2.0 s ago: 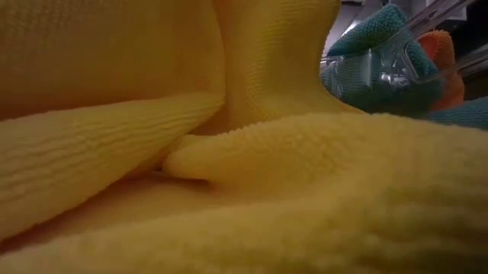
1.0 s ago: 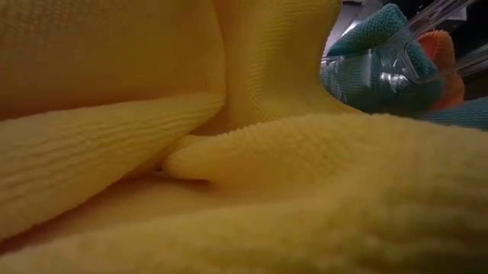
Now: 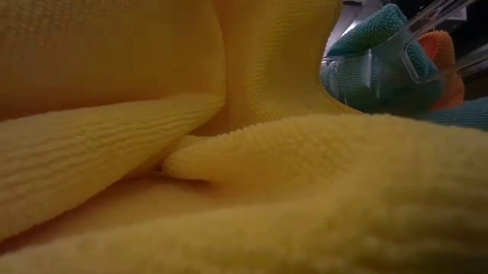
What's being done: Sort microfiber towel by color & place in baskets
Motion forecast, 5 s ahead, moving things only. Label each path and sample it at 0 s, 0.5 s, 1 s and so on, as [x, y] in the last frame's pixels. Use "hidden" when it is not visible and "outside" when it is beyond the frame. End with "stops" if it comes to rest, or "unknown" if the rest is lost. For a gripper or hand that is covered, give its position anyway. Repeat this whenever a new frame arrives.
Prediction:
yellow microfiber towel: [221, 148] [221, 148] [224, 151] [233, 148] [244, 137] stops

